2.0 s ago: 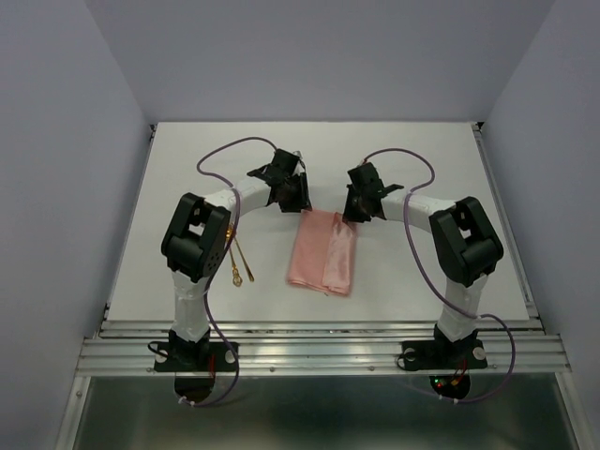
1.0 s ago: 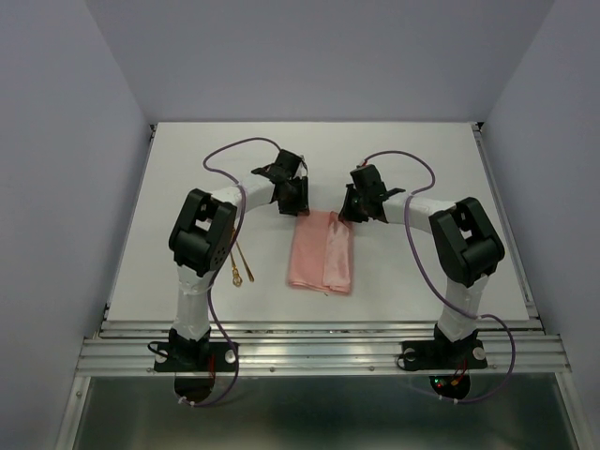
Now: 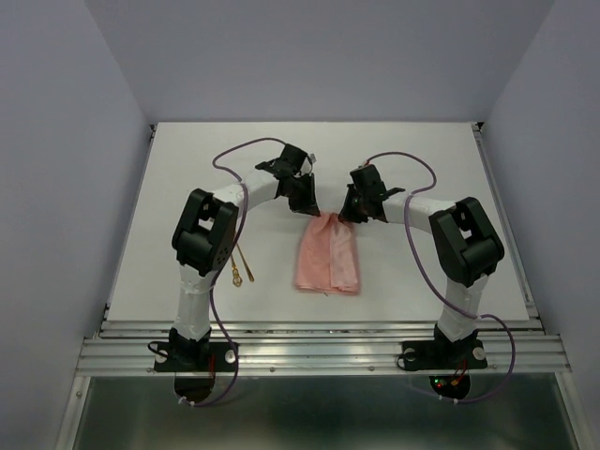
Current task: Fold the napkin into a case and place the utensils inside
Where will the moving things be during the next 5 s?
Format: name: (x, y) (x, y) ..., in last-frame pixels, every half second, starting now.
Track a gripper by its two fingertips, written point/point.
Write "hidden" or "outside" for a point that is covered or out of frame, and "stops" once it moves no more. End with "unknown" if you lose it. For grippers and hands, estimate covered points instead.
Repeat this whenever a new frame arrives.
robot's left gripper: (319, 214)/(319, 214) (331, 205)/(331, 205) (322, 213)/(331, 211) (295, 221)/(308, 218) (297, 228)/(307, 226) (304, 227)/(309, 226) (308, 224)/(308, 224) (315, 224)/(315, 224) (326, 223)/(326, 223) (332, 221)/(332, 221) (337, 218)/(337, 218)

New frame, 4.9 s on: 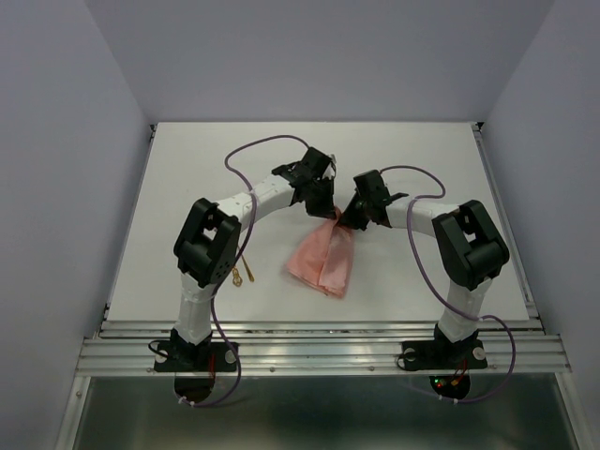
pink napkin: (325, 258) (328, 261) (333, 262) (332, 260) (329, 259) (326, 259) (322, 255) (321, 248) (323, 245) (323, 244) (319, 240)
robot's left gripper: (335, 218)/(335, 218) (339, 226)/(339, 226) (341, 231)/(341, 231) (343, 231)/(343, 231) (342, 230)/(342, 230) (341, 228)/(341, 228) (338, 226)/(338, 226) (337, 216)/(337, 216) stops
robot's right gripper: (339, 222)/(340, 223) (339, 222)/(340, 223) (341, 225)/(343, 226) (347, 245)/(349, 246) (342, 254)/(343, 255) (336, 256)/(337, 257) (332, 251)/(333, 252) (327, 240)/(329, 241) (346, 225)/(349, 227) (348, 208)/(348, 208) (346, 213)/(346, 213)

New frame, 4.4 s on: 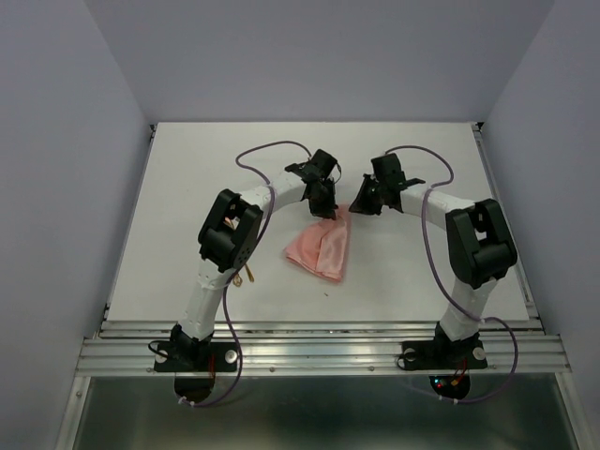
pink napkin: (324, 245) (320, 241) (315, 237) (310, 233) (311, 235) (312, 238) (313, 240) (312, 241) (314, 240) stops
robot's right gripper: (350, 209)/(350, 209) (345, 213)/(345, 213) (350, 222)/(350, 222) (349, 222)/(349, 222) (347, 221)/(347, 221) (347, 221)/(347, 221) (347, 220)/(347, 220) (348, 219)/(348, 219) (345, 214)/(349, 218) (346, 213)/(350, 217) (347, 209)/(352, 214)

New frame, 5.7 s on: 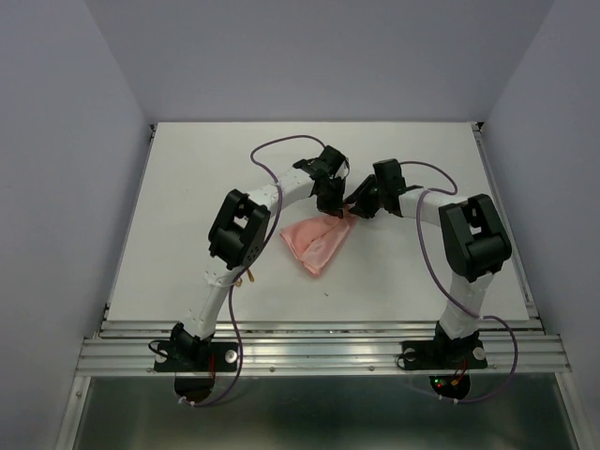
pink napkin: (318, 240) (319, 241) (318, 240) (319, 239) (321, 239) (327, 240) (330, 241) (334, 241) stops
robot's left gripper: (341, 218)/(341, 218) (341, 218)/(341, 218) (320, 220)/(343, 223) (274, 230)/(298, 228) (298, 242)/(298, 242) (314, 239)/(314, 239) (324, 256)/(340, 268) (322, 256)/(333, 265) (330, 252)/(344, 264) (339, 256)/(339, 256) (335, 240)/(335, 240)

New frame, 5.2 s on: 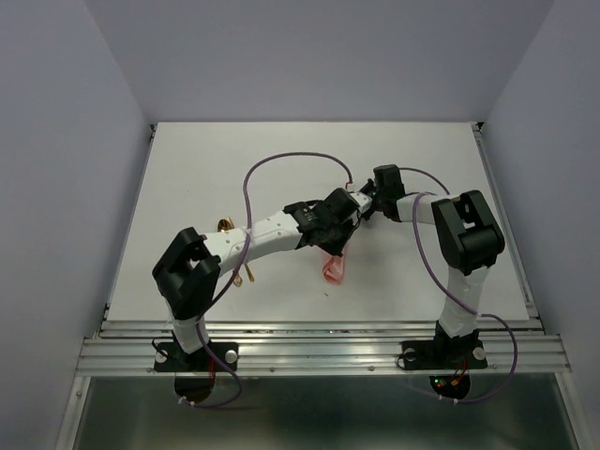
robot's left gripper: (341, 250)/(341, 250) (340, 263)/(353, 273) (338, 257)/(348, 264) (334, 228)/(338, 230) (319, 225)/(319, 225) (334, 241)/(334, 241) (340, 254)/(340, 254) (339, 258)/(339, 258) (341, 259)/(341, 259) (341, 257)/(341, 257) (348, 228)/(353, 231)
robot's right gripper: (342, 208)/(342, 208) (342, 208)/(342, 208) (342, 208)/(342, 208) (342, 208)/(342, 208) (342, 208)/(342, 208) (341, 208)/(341, 208) (337, 200)/(345, 209) (352, 222)/(362, 231) (353, 231)/(365, 239) (365, 235)/(376, 242) (376, 220)/(386, 228)

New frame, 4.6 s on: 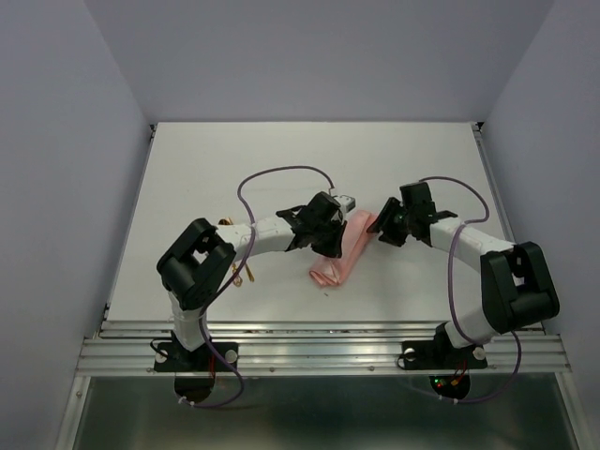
pink napkin: (344, 248) (345, 248) (345, 248) (345, 248) (345, 248) (345, 248) (345, 248) (338, 253) (330, 257) stops
robot's left gripper: (341, 255)/(341, 255) (345, 220)/(358, 226) (354, 219)/(374, 230) (361, 221)/(371, 228) (361, 226)/(373, 233) (366, 226)/(378, 235) (368, 232)/(368, 232) (355, 228)/(355, 228) (354, 234)/(354, 234) (353, 233)/(353, 233) (351, 238)/(351, 238)
robot's right gripper: (368, 230)/(379, 237) (386, 218)/(395, 227) (400, 223)/(408, 232) (399, 223)/(408, 233) (398, 225)/(407, 234) (398, 225)/(407, 234) (396, 225)/(405, 234) (373, 238)/(381, 243) (362, 235)/(371, 240) (359, 236)/(359, 236) (361, 228)/(361, 228)

